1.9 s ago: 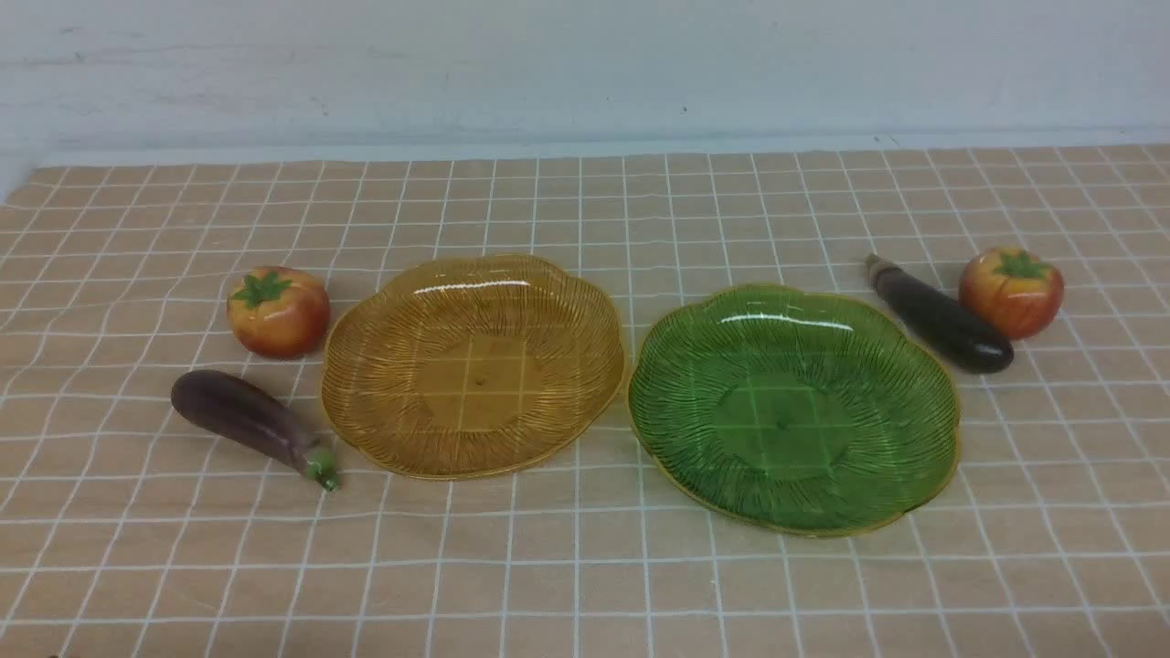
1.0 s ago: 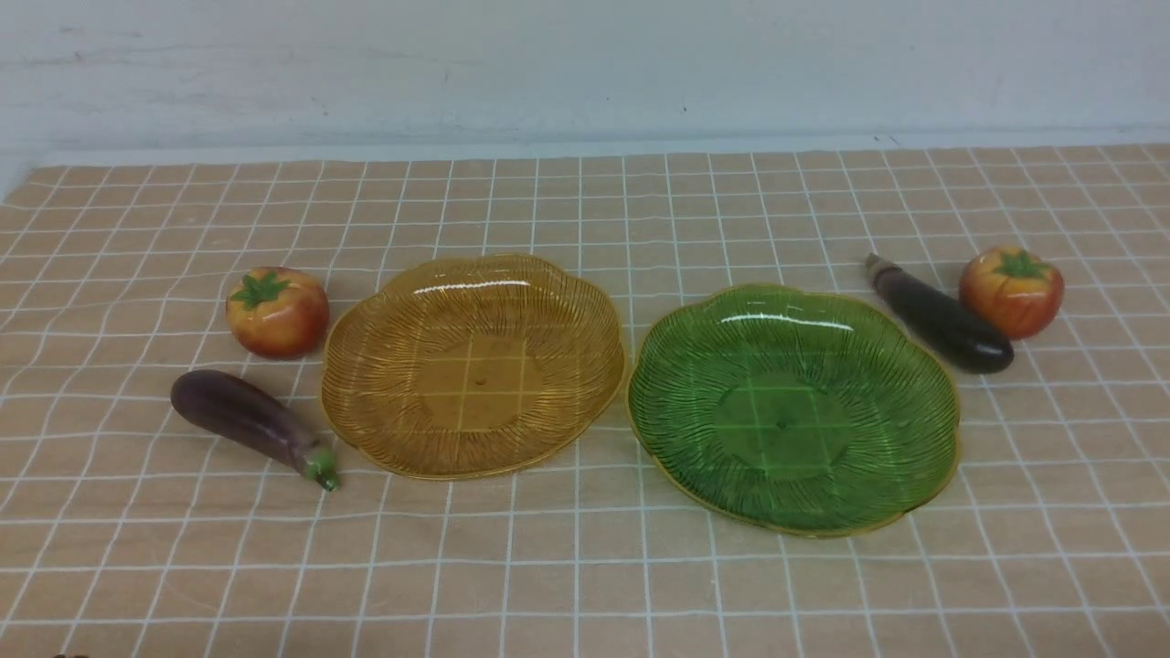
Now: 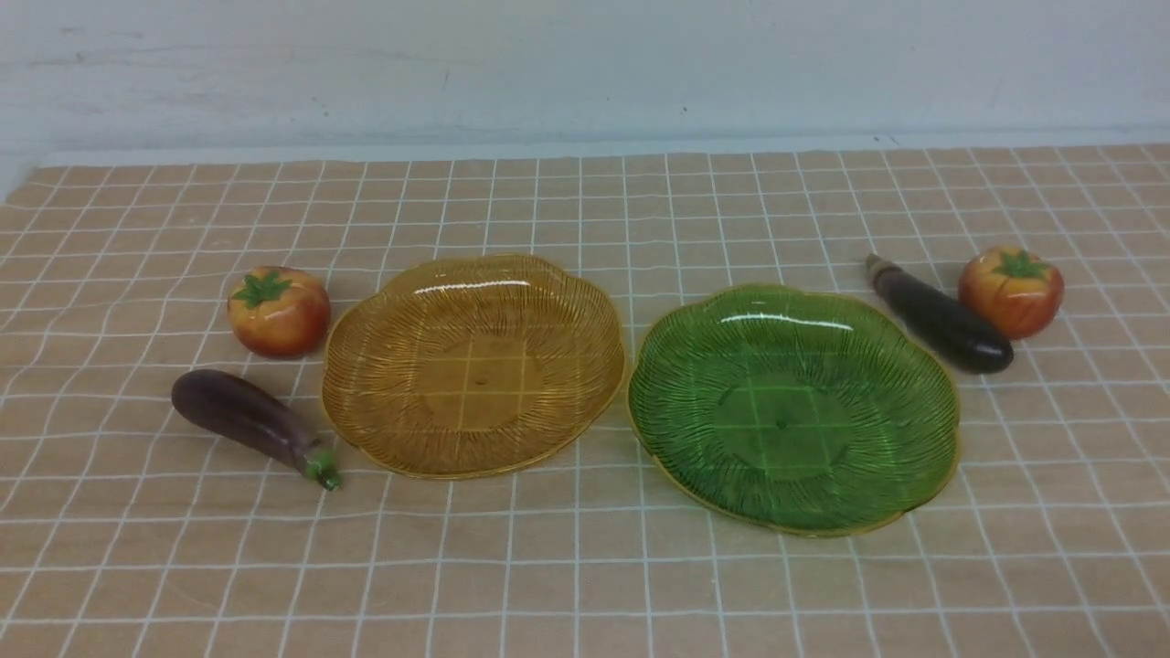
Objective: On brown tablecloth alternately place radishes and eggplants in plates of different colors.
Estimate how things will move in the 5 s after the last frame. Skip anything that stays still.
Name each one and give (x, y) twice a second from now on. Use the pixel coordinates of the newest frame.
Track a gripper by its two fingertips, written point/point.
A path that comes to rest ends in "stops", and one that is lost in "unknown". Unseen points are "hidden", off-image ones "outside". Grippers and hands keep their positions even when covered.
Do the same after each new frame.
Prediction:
red-orange tomato: (278, 311) (278, 311) (278, 311) (278, 311) (288, 311) (295, 312) (298, 248) (394, 297) (413, 366) (423, 343) (422, 321)
robot's left gripper: (47, 208)/(47, 208) (169, 358)/(169, 358) (159, 237)/(159, 237) (211, 244)/(267, 250) (231, 281)/(309, 288) (270, 298)/(317, 302) (259, 193)/(305, 196) (446, 330)/(487, 344) (408, 317)/(481, 348) (379, 169)/(380, 169) (316, 170)/(316, 170)
robot's right gripper: outside outside (1153, 565)/(1153, 565) (1144, 550)/(1145, 550) (1144, 550)/(1145, 550) (1144, 550)/(1145, 550) (1143, 560)/(1143, 560) (1144, 560)/(1145, 560) outside outside (1039, 219)/(1131, 237)

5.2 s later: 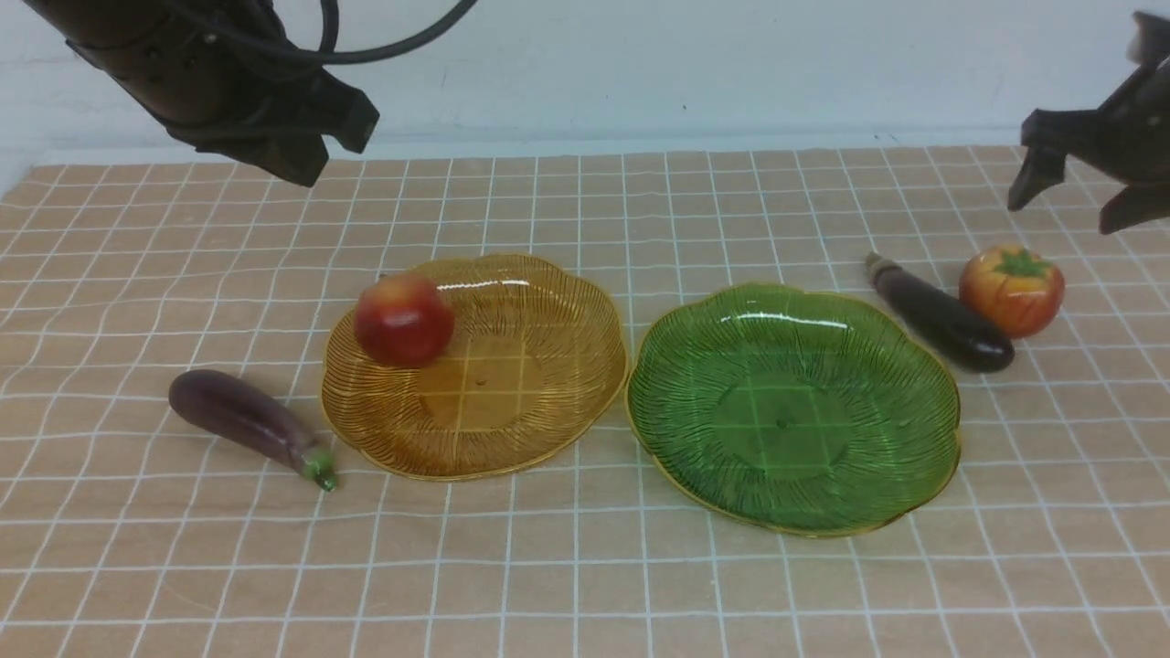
red-orange tomato: (404, 320) (401, 339) (399, 358) (397, 373) (398, 372) (399, 372) (402, 364) stops
red-orange tomato: (1011, 292) (1016, 258) (1021, 225) (992, 210) (826, 273) (660, 335) (525, 386) stops
dark eggplant: (941, 318) (944, 317) (947, 317) (949, 316) (949, 316) (949, 316) (949, 316) (949, 316) (967, 304) (938, 324) (868, 371)
robot's left gripper: (316, 171)/(316, 171) (316, 172)/(316, 172) (316, 172)/(316, 172) (316, 172)/(316, 172) (311, 171)/(311, 171) (280, 140)/(281, 140) (200, 255)/(200, 255) (202, 275)/(202, 275) (156, 269)/(156, 269) (89, 333)/(89, 333) (192, 404)/(222, 394)
robot's right gripper: (1007, 219)/(1090, 239) (983, 265)/(1059, 286) (971, 274)/(1035, 295) (907, 61)/(969, 93) (492, 329)/(556, 332) (527, 251)/(604, 244) (971, 214)/(989, 212) (932, 345)/(981, 341) (847, 280)/(896, 281) (808, 379)/(893, 368) (930, 274)/(1009, 269)

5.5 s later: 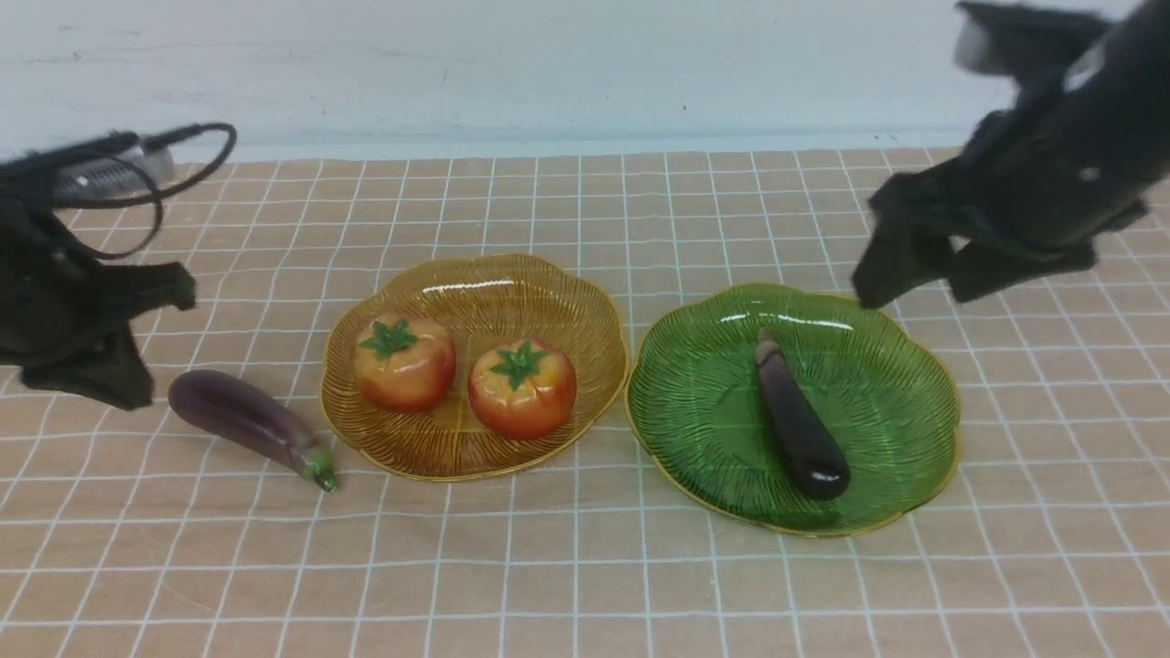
dark eggplant: (799, 419) (814, 420) (829, 422) (829, 421) (833, 420) stops
purple eggplant with green stem: (252, 422) (226, 418) (199, 413) (441, 340) (691, 363) (757, 418) stops
robot's left gripper: (208, 427)/(270, 399) (244, 287)/(282, 276) (682, 304)/(720, 303) (745, 380)/(800, 376) (728, 339)/(801, 329) (589, 116)/(589, 116) (309, 65)/(309, 65) outside outside outside outside
robot's right gripper: (939, 268)/(1019, 261) (949, 270)/(1029, 259) (971, 269)/(1053, 255) (973, 269)/(1055, 254) (987, 248)/(1067, 236) outside outside outside outside stops

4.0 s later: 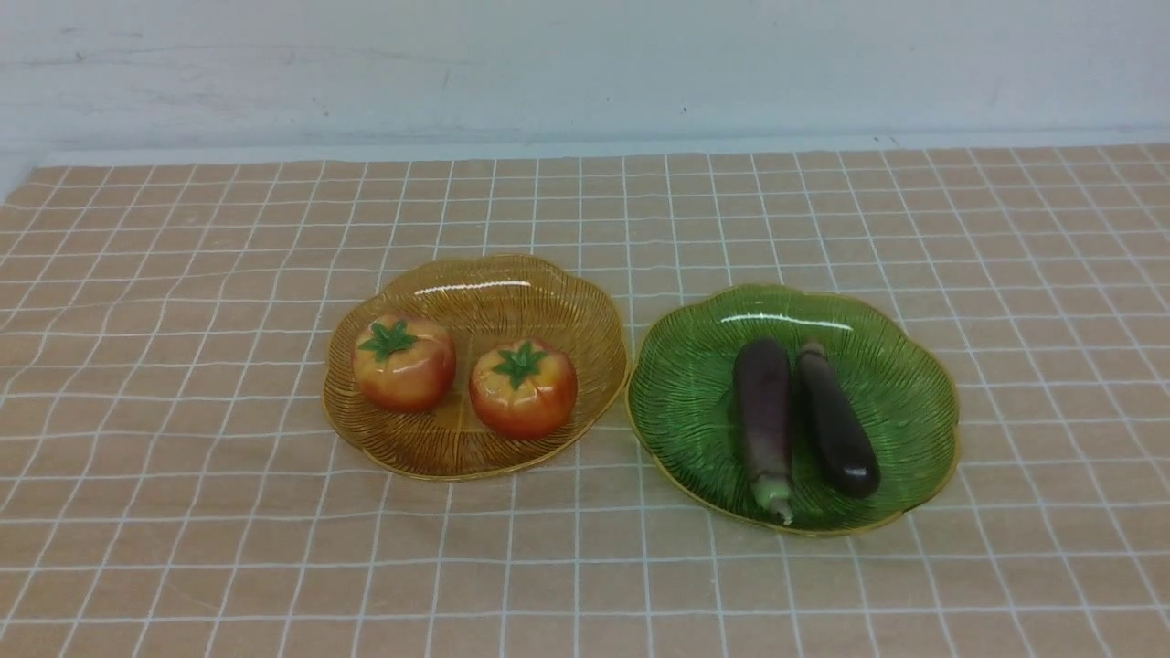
robot's left gripper: outside (3, 644)/(3, 644) outside stops

